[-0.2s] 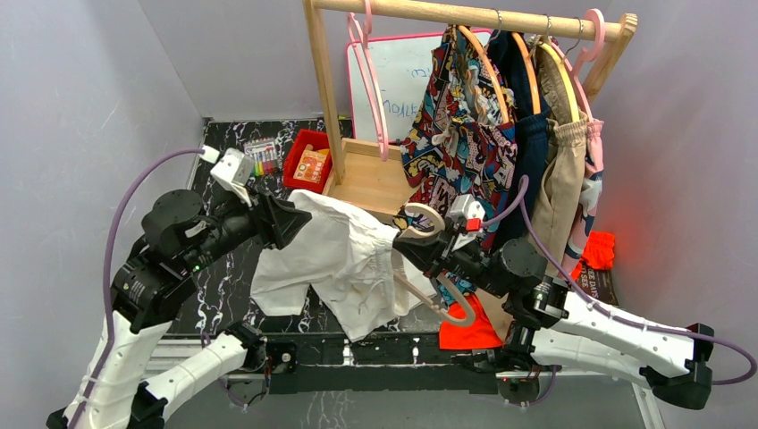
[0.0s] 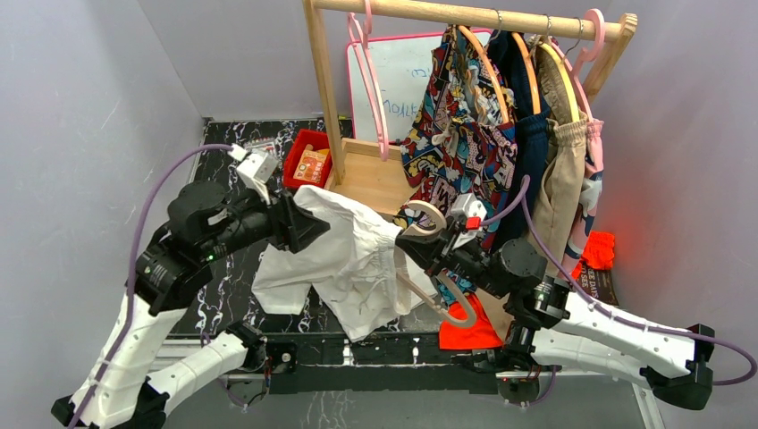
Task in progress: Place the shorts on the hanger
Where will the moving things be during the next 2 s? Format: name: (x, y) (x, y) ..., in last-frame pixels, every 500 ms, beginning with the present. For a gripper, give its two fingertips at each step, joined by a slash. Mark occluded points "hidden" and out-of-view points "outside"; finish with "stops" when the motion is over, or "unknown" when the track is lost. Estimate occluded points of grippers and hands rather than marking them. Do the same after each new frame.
robot's left gripper: (314, 215)/(330, 223) (337, 227)/(352, 233) (343, 231)/(351, 234) (345, 230)/(346, 231) (347, 216)/(348, 216)
robot's right gripper: (393, 233)/(393, 233) (382, 234)/(382, 234) (378, 235)/(378, 235) stops

